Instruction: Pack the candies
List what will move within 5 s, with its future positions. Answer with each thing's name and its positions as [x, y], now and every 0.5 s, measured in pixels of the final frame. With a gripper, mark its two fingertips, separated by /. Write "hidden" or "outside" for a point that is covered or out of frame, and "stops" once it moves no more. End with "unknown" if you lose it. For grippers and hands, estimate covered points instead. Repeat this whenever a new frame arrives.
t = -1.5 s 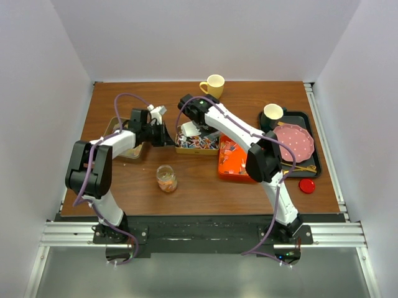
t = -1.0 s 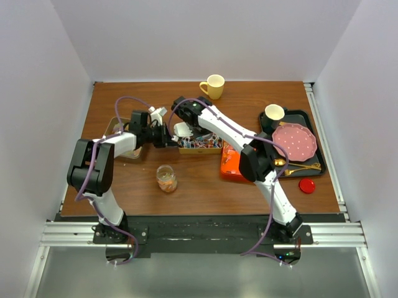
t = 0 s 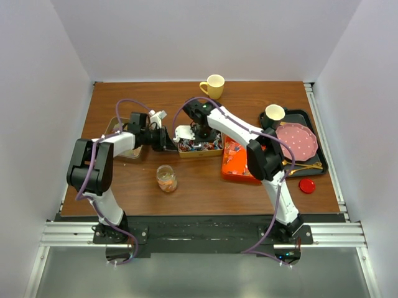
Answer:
metal scoop: [195, 142] [195, 140] [195, 139] [194, 140] [188, 148] [178, 160] [174, 162] [172, 164] [172, 165] [172, 166] [173, 154]
robot's left gripper: [177, 149]/[177, 149] [173, 153]/[174, 153] [174, 143]/[176, 143] [165, 139]/[167, 139] [146, 138]/[150, 138] [142, 143]/[148, 142] [141, 143]/[148, 142] [141, 143]/[148, 143] [140, 142]/[147, 142] [141, 143]/[150, 143] [143, 141]/[151, 141]
robot's right gripper: [211, 142]/[211, 141] [212, 149]/[212, 148] [213, 143]/[213, 142] [217, 139]/[217, 137] [209, 136]/[209, 135] [199, 143]/[198, 142] [198, 141]/[197, 140] [197, 140]/[196, 139] stops

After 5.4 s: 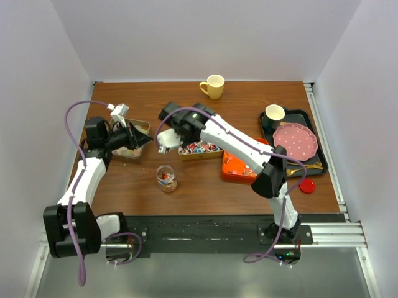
metal scoop: [174, 144] [175, 141] [196, 133] [204, 134] [212, 135] [211, 136] [203, 137] [197, 141] [195, 144] [195, 147] [200, 148]
robot's left gripper: [152, 138]/[152, 138] [165, 141]/[165, 141] [164, 142]/[165, 142] [167, 149]/[169, 149] [169, 152]/[172, 152] [172, 154]/[174, 154] [175, 153]/[177, 153] stops
robot's right gripper: [202, 129]/[202, 128] [200, 130]/[200, 129] [213, 125]/[212, 123] [230, 120]/[229, 118] [236, 119]/[235, 118] [228, 121]/[227, 120] [221, 123]/[220, 122] [215, 128]/[214, 127] [210, 136]/[209, 135] [214, 142]/[213, 141] [221, 145]/[221, 144]

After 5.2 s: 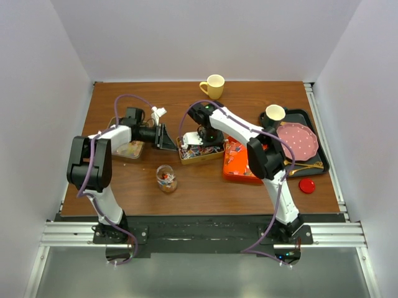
metal scoop: [200, 148] [202, 146] [203, 145] [194, 141] [183, 151] [175, 159] [171, 165] [170, 170] stops
robot's left gripper: [177, 149]/[178, 149] [174, 144]/[175, 144] [171, 142]/[173, 142] [158, 140]/[162, 140] [149, 141]/[154, 142] [147, 140]/[152, 141] [145, 141]/[151, 142] [144, 140]/[150, 140] [143, 140]/[149, 141] stops
robot's right gripper: [221, 145]/[221, 144] [221, 147]/[221, 146] [219, 147]/[219, 146] [216, 142]/[216, 140] [200, 141]/[199, 140] [193, 143]/[192, 142] [194, 145]/[193, 144] [195, 144]/[194, 143] [196, 143]/[195, 142] stops

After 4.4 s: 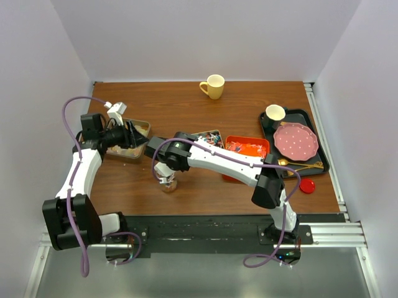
metal scoop: [170, 173] [170, 170] [170, 168] [220, 117] [228, 125] [239, 125] stops
robot's left gripper: [142, 139]/[148, 139] [142, 138]/[148, 138] [142, 137]/[148, 138] [143, 135]/[150, 136] [148, 134]/[157, 138] [148, 130]/[159, 135] [149, 125]/[161, 130] [144, 120]/[158, 125] [144, 120]/[158, 125] [144, 126]/[158, 131] [144, 128]/[158, 134]
robot's right gripper: [196, 142]/[195, 141] [196, 141]/[195, 140] [196, 138]/[195, 137] [243, 114]/[243, 113] [244, 126]/[244, 125] [250, 132]/[251, 122] [298, 160]/[314, 149] [301, 192]/[316, 184] [299, 191]/[314, 185] [302, 188]/[314, 182] [303, 185]/[318, 177]

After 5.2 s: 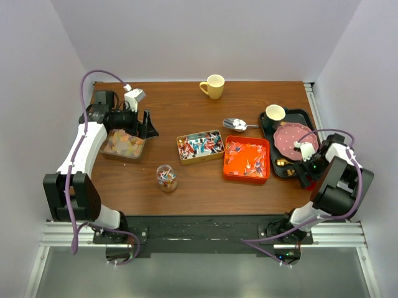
glass candy jar: [166, 179] [166, 179] [166, 179] [166, 179] [168, 177] [175, 172] [185, 170] [189, 171] [190, 172] stops
red jar lid: [310, 183] [310, 183] [316, 161] [282, 132] [256, 120] [244, 119] [237, 119] [229, 124] [208, 140] [201, 146] [195, 168]
robot's left gripper: [144, 128]/[158, 134] [145, 130]/[158, 135] [125, 132]/[139, 142] [141, 173]/[142, 194] [162, 166]/[163, 186] [183, 161]/[185, 178] [197, 157]/[201, 176] [187, 161]/[196, 179] [184, 163]/[193, 182] [188, 166]/[195, 182] [188, 167]/[194, 182]
robot's right gripper: [302, 187]/[316, 180] [304, 185]/[315, 179] [309, 171]/[320, 163] [277, 137]/[286, 126] [250, 127]/[257, 114] [242, 126]/[248, 113] [236, 126]/[240, 114] [232, 124]/[236, 111] [208, 146]/[207, 132] [201, 153]/[198, 139] [199, 173]/[193, 161]

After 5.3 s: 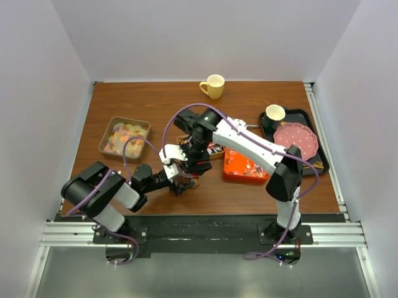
glass candy jar: [190, 174] [191, 174] [191, 174] [192, 174] [193, 173] [193, 172] [194, 171] [196, 170] [205, 171] [208, 171] [210, 171]
red jar lid: [195, 168] [194, 169] [191, 169] [190, 169] [193, 165] [194, 163] [194, 163] [196, 163] [206, 164] [209, 164] [211, 164]
robot's left gripper: [188, 167]/[194, 182] [189, 167]/[195, 182] [189, 167]/[195, 181] [189, 166]/[196, 181] [190, 165]/[197, 179] [191, 164]/[197, 178] [191, 163]/[198, 177] [193, 163]/[199, 177] [202, 166]/[207, 181] [205, 168]/[211, 185] [207, 166]/[214, 184]
robot's right gripper: [199, 174]/[193, 161] [198, 176]/[193, 164] [193, 174]/[189, 161] [193, 172]/[189, 158] [195, 170]/[193, 156] [196, 170]/[195, 155] [203, 169]/[203, 152] [214, 169]/[214, 149] [213, 163]/[217, 144] [214, 168]/[215, 149] [214, 170]/[212, 151]

